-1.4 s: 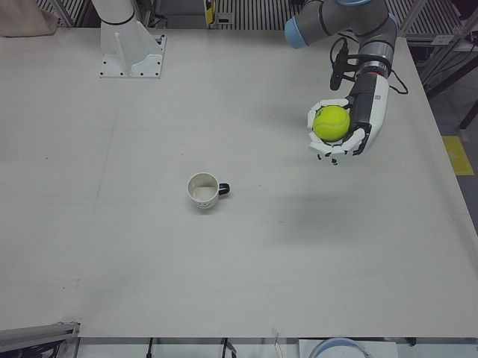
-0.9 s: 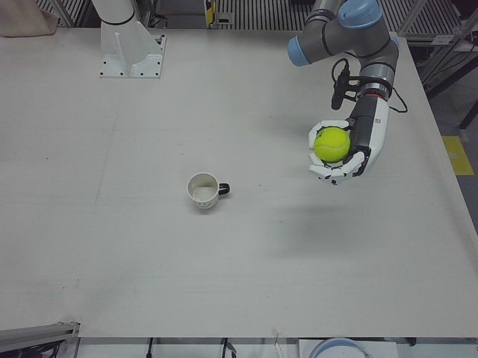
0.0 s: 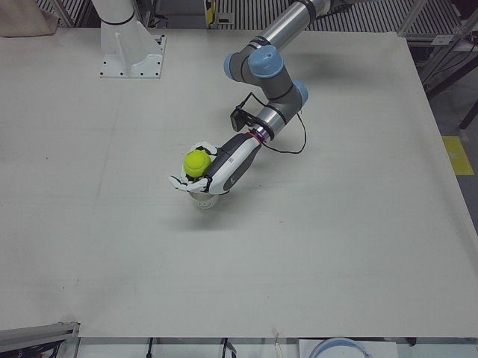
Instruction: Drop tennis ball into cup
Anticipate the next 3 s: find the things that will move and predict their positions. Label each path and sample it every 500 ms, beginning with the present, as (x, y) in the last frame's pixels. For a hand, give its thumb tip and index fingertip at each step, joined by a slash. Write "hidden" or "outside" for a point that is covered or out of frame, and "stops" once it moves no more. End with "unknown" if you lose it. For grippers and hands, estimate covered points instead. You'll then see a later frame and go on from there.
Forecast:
yellow tennis ball: (197, 163) (194, 162) (193, 163) (195, 165) (199, 175) (203, 185) (205, 192)
robot hand: (184, 167)/(170, 177) (183, 158)/(171, 175) (182, 154)/(171, 178) (183, 156)/(169, 185) (192, 162)/(178, 192) (202, 168)/(188, 199) (208, 172)/(194, 204)

